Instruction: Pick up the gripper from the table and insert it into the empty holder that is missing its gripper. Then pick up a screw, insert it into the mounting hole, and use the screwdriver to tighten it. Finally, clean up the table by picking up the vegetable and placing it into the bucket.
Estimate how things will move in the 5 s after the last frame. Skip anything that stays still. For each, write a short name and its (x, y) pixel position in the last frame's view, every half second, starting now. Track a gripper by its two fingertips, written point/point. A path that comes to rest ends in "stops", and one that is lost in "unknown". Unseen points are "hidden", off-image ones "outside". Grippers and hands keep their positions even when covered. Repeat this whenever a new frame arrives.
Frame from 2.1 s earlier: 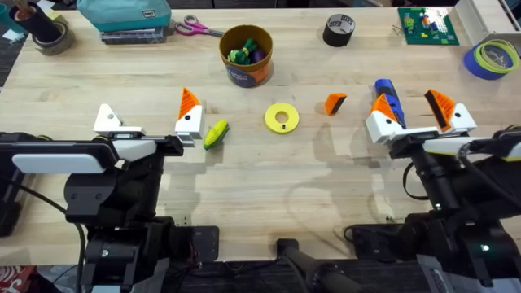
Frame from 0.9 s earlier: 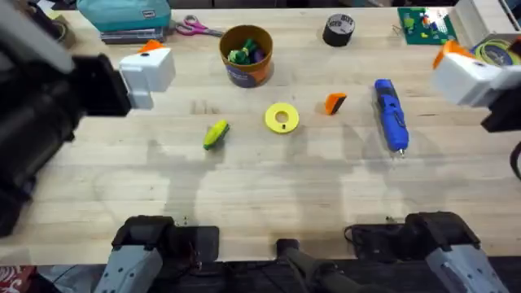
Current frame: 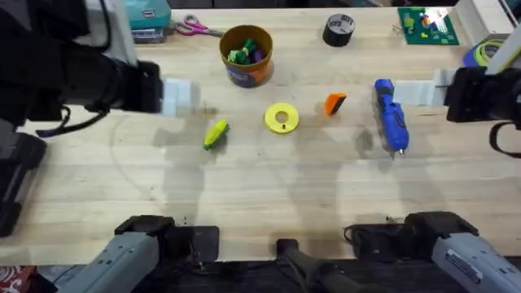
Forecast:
left gripper: (110, 94)/(184, 93) (157, 102)/(212, 123) (190, 110)/(226, 141) (200, 120)/(217, 141) (203, 117)/(218, 136) (191, 79)/(205, 93) (187, 71)/(200, 84) (163, 59)/(225, 95) (160, 27)/(234, 53) (167, 0)/(240, 4) outside

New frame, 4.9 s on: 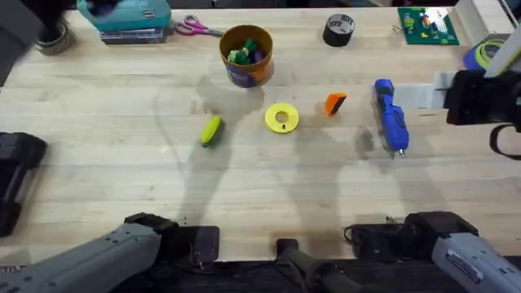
left gripper: outside outside outside (159, 79)/(239, 107) (187, 99)/(254, 139) (210, 116)/(266, 166) (214, 117)/(267, 172) stops
right gripper: (396, 97)/(457, 98) (396, 97)/(457, 98) (396, 97)/(457, 98) (396, 97)/(457, 98) (396, 97)/(457, 98) (396, 97)/(457, 98) (396, 97)/(457, 98) (396, 97)/(457, 98) (392, 94)/(453, 93) (386, 88)/(446, 86) (335, 93)/(388, 85)

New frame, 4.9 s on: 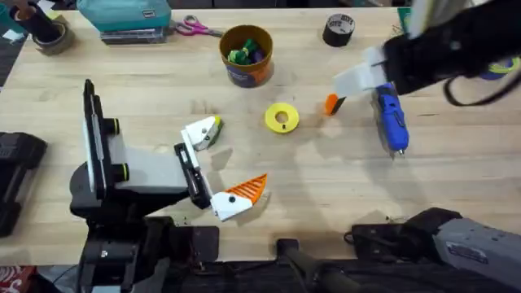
orange gripper finger piece: (335, 103) (335, 103) (335, 103) (335, 103) (335, 103) (335, 103) (335, 102) (334, 90) (311, 49) (287, 42) (279, 81)
right gripper: (337, 90)/(391, 81) (326, 108)/(376, 101) (325, 112)/(370, 107) (320, 105)/(363, 99) (316, 98)/(357, 92) (324, 104)/(349, 99) (333, 101)/(341, 100) (333, 88)/(341, 89) (311, 45)/(318, 52) (289, 38)/(295, 49) (284, 78)/(288, 89)

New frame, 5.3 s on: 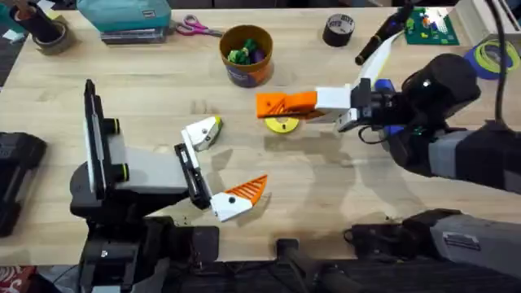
orange gripper finger piece: (275, 105) (262, 123) (247, 137) (231, 137) (229, 139) (231, 142) (232, 143) (231, 142) stops
right gripper: (281, 103)/(284, 113) (269, 119)/(273, 129) (256, 132)/(260, 141) (240, 131)/(244, 140) (238, 133)/(242, 142) stops

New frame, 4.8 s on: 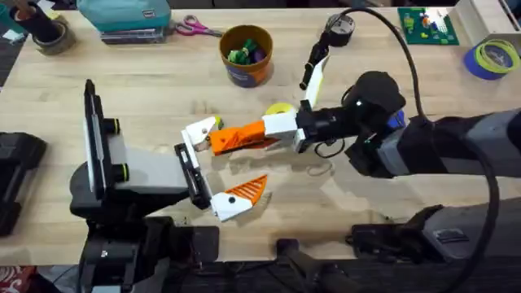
orange gripper finger piece: (229, 140) (228, 138) (221, 135) (216, 132) stops
right gripper: (236, 135)/(240, 145) (235, 133)/(239, 143) (228, 131)/(232, 141) (219, 128)/(224, 138) (217, 127)/(222, 137) (216, 125)/(222, 136) (214, 123)/(222, 136) (212, 117)/(223, 139) (213, 113)/(226, 137) (246, 108)/(259, 135) (297, 109)/(322, 126)

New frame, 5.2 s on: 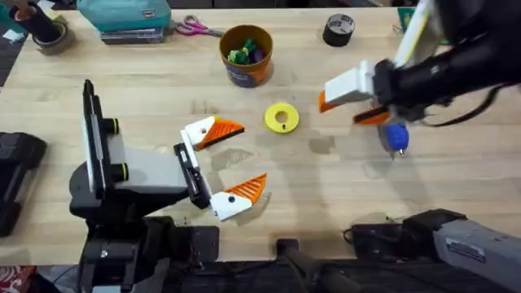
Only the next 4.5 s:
right gripper: (320, 111)/(353, 121) (342, 91)/(379, 94) (336, 103)/(378, 106) (335, 103)/(377, 106) (327, 101)/(368, 103) (304, 122)/(344, 117) (289, 138)/(327, 128) (284, 146)/(319, 134) (279, 144)/(310, 131) (273, 135)/(298, 123)

